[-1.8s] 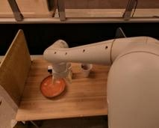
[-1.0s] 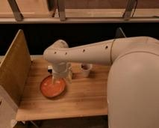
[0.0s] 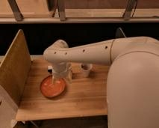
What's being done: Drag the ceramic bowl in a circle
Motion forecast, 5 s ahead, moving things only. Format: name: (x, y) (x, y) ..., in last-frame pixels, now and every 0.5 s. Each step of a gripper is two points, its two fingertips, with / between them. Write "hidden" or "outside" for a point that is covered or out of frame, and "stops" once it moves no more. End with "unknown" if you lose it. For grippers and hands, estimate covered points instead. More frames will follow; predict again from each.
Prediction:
orange ceramic bowl: (53, 86) (53, 86) (53, 86) (53, 86) (53, 86) (53, 86) (53, 86) (53, 86) (54, 93) (58, 94) (62, 91)
robot's right gripper: (55, 84)/(70, 82) (55, 83)/(70, 80) (56, 81)/(71, 78) (56, 81)/(71, 78) (58, 86)/(72, 82) (58, 88)/(72, 86) (58, 91)/(71, 89) (62, 90)/(66, 89) (65, 89)/(66, 89) (72, 90)/(73, 90) (73, 87)/(74, 86)

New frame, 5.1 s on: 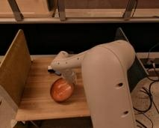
orange ceramic bowl: (62, 90) (59, 84) (49, 87) (57, 89) (65, 91) (58, 89) (51, 87) (51, 90) (61, 88) (64, 84) (64, 83)
robot's right gripper: (73, 85)/(74, 85) (70, 80)/(70, 80) (61, 83)/(62, 82) (69, 87)/(70, 87) (75, 86)/(76, 86) (73, 81)/(74, 81) (63, 79)/(64, 78) (62, 84)/(63, 84) (72, 84)/(73, 83) (74, 77)/(75, 77) (72, 79)/(78, 76)

